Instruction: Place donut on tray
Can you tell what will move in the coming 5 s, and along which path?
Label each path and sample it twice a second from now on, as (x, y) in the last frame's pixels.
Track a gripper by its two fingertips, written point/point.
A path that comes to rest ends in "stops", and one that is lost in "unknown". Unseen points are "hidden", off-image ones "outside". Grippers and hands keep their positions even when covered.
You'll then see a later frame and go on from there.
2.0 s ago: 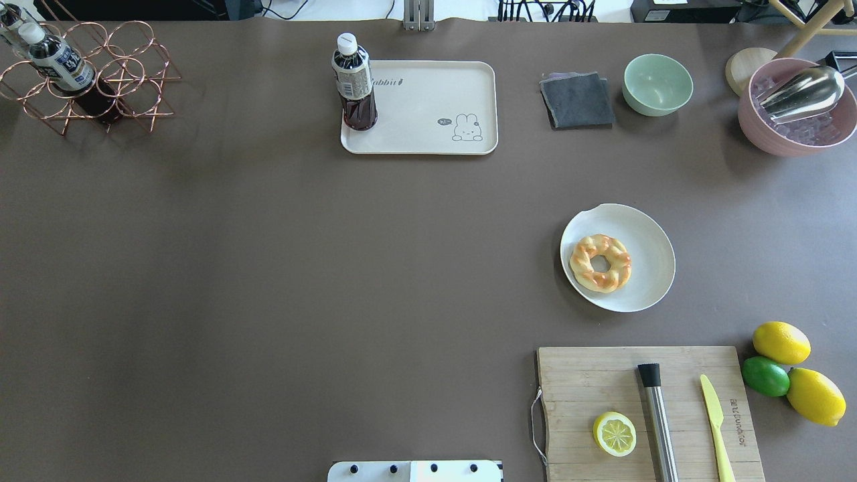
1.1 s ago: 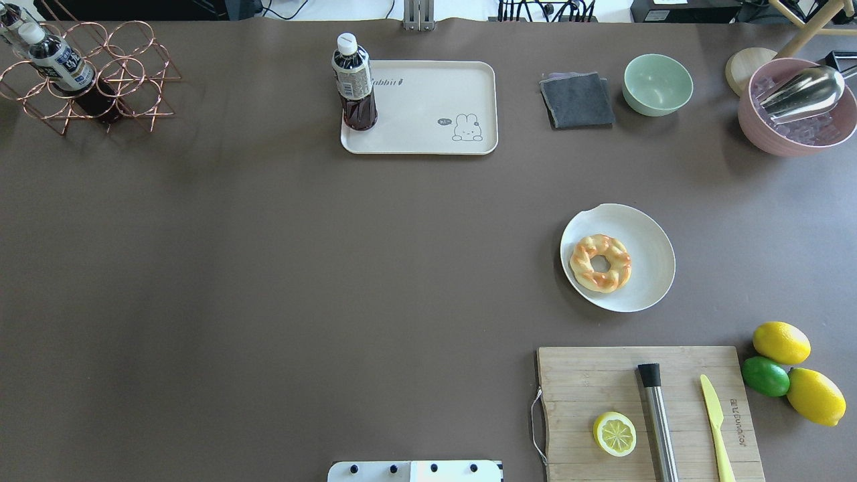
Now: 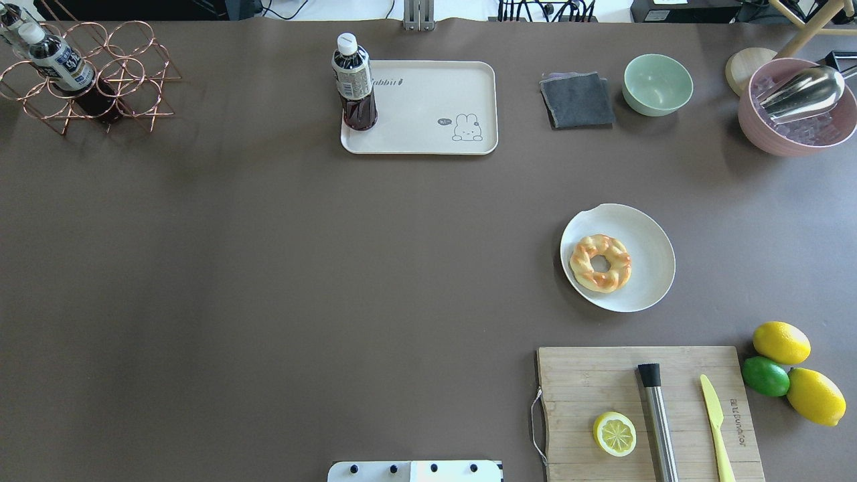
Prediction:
gripper: outside outside outside outside outside outside outside outside (848, 155)/(856, 169) (794, 190)/(844, 204) (748, 220)/(798, 233)

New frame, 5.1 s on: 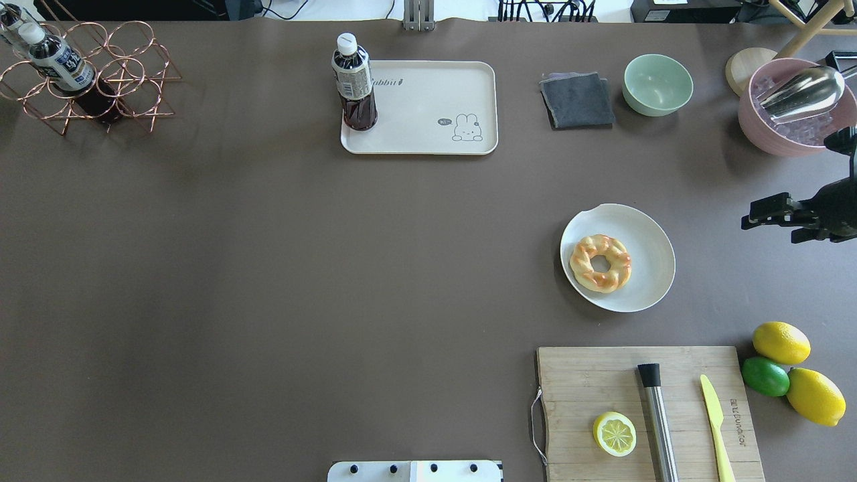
white round plate: (617, 257) (617, 257) (617, 257) (617, 257) (618, 257) (620, 255) (625, 239) (633, 202) (600, 155) (527, 102) (476, 87)
golden twisted donut: (601, 262) (601, 262) (601, 262) (601, 262) (602, 262) (603, 260) (608, 244) (613, 207) (580, 158) (511, 103) (462, 87)
gripper: (742, 224)/(791, 237) (692, 236)/(741, 250) (650, 248)/(698, 262) (644, 253)/(692, 268) (651, 259)/(688, 269) (666, 261)/(673, 264) (675, 247)/(682, 250) (684, 213)/(691, 216) (650, 171)/(656, 175) (571, 127)/(577, 131) (515, 115)/(520, 119)

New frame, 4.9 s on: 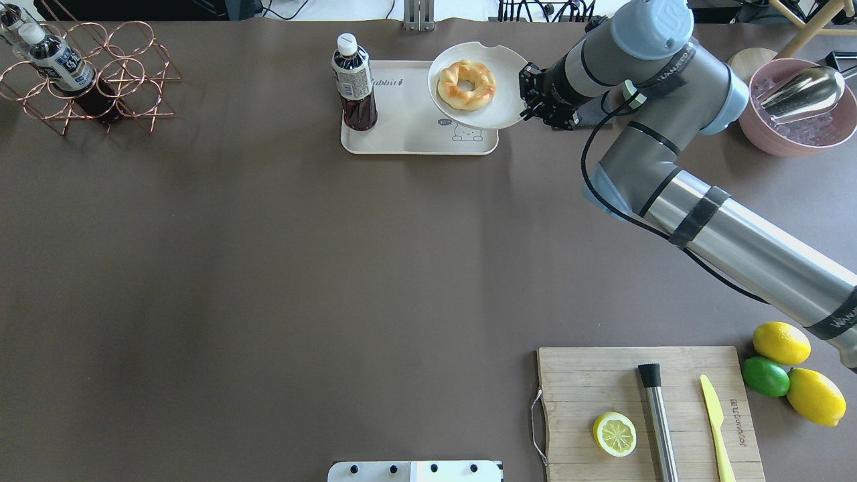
white round plate: (481, 86) (449, 98) (441, 103) stops
golden twisted donut: (466, 86) (437, 98) (429, 103) stops
gripper: (520, 114)/(525, 118) (484, 126)/(490, 130) (475, 127)/(480, 131) (464, 112)/(484, 134) (454, 95)/(488, 131) (495, 86)/(537, 125) (538, 91)/(587, 129) outside outside outside outside

